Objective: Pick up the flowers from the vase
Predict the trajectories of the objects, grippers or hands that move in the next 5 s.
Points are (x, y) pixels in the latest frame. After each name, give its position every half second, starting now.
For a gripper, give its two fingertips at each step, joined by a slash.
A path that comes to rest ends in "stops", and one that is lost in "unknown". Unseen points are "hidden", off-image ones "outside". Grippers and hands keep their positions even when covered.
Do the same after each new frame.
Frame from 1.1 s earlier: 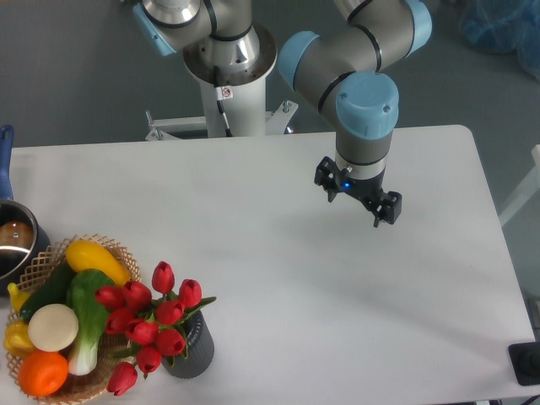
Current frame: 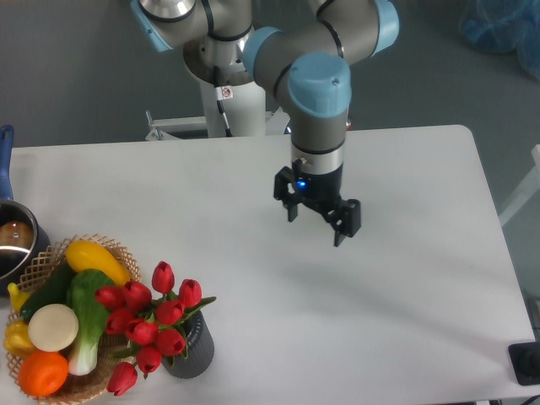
red tulip bouquet: (159, 325) (159, 325) (159, 325) (159, 325) (159, 325) (159, 325) (159, 325) (160, 326) (160, 327) (163, 310) (166, 294)
gripper: (335, 242)/(293, 220) (297, 259)/(255, 234) (283, 261)/(239, 235) (232, 294)/(192, 258) (220, 324)/(181, 281) (205, 327)/(168, 280) (193, 337)/(162, 291) (172, 321)/(168, 315) (179, 312)/(177, 310) (174, 298)/(172, 296) (179, 282)/(177, 280)

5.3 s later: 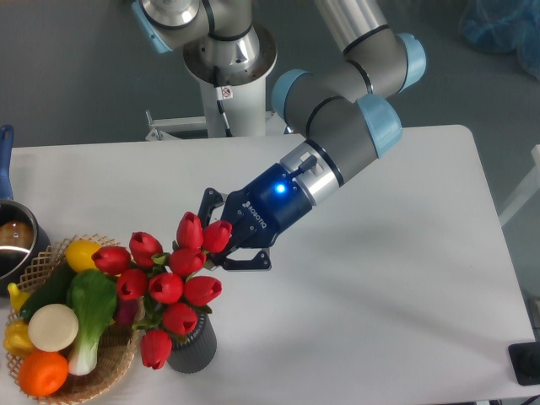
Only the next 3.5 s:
red tulip bouquet: (168, 284) (175, 267) (188, 247) (214, 234) (264, 235) (326, 283) (344, 286) (354, 276)
gripper: (185, 274)/(183, 271) (189, 259)/(187, 256) (201, 242)/(199, 240) (208, 226)/(206, 224) (263, 222)/(263, 222) (338, 271)/(338, 271) (354, 264)/(352, 263) (363, 247)/(363, 247)

